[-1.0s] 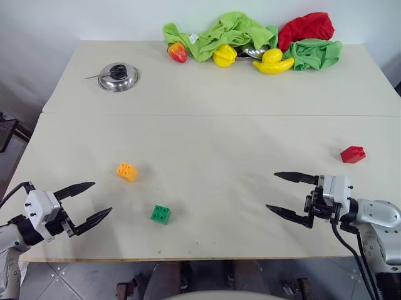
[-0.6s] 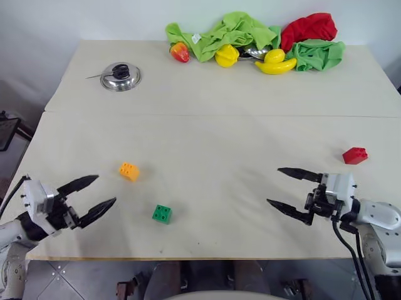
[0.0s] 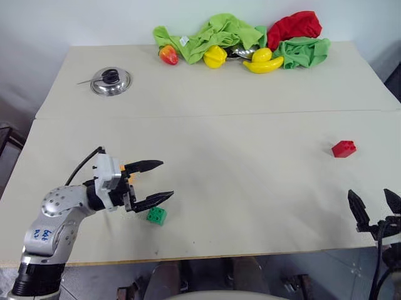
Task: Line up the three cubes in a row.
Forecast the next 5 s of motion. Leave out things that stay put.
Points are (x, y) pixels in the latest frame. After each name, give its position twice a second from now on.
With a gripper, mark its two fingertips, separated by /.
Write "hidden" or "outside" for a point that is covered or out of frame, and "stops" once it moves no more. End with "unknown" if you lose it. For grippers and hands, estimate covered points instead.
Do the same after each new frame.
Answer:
red toy brick: (344, 149) (353, 153) (349, 152) (320, 159) (284, 167) (263, 171) (263, 172) (261, 171) (264, 172) (269, 173) (269, 173)
green toy brick: (157, 216) (161, 214) (161, 214) (161, 215) (161, 215) (161, 215) (161, 214) (160, 215) (167, 208) (217, 179) (226, 172)
orange toy brick: (124, 174) hidden hidden hidden hidden (127, 172) (128, 172) (125, 172) (128, 171) hidden (132, 168)
left gripper: (164, 163)/(174, 192) (184, 161)/(192, 191) (184, 159)/(194, 189) (179, 161)/(189, 191) (173, 162)/(183, 193) (156, 166)/(166, 197) (117, 188)/(125, 220) (156, 200)/(154, 237) (165, 199)/(168, 216) (214, 173)/(216, 188) (223, 167)/(225, 180)
right gripper: (385, 189)/(350, 189) (375, 151)/(345, 152) (360, 150)/(344, 152) (327, 152)/(317, 161) (286, 155)/(285, 172) (262, 154)/(266, 184) (261, 177)/(266, 212) (275, 191)/(278, 227) (278, 196)/(281, 234) (303, 193)/(298, 228) (307, 187)/(297, 219)

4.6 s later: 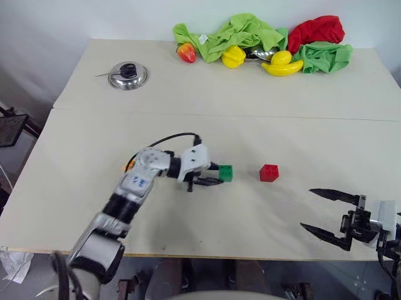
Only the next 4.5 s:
orange toy brick: (132, 168) (132, 168) (132, 168) (131, 168) (128, 169) (129, 170) (131, 170) (133, 169) (153, 168) (176, 165)
left gripper: (222, 168)/(224, 181) (223, 167)/(225, 180) (225, 166)/(225, 179) (207, 159)/(211, 176) (161, 146)/(173, 170) (100, 143)/(125, 164) (112, 155)/(134, 167) (124, 168)/(143, 169) (148, 165)/(160, 171) (174, 157)/(179, 173)
right gripper: (308, 190)/(300, 223) (307, 186)/(296, 218) (305, 183)/(292, 214) (299, 179)/(286, 209) (289, 170)/(276, 202) (274, 166)/(265, 199) (274, 172)/(266, 204) (274, 177)/(267, 209) (283, 180)/(274, 212) (296, 182)/(283, 214)

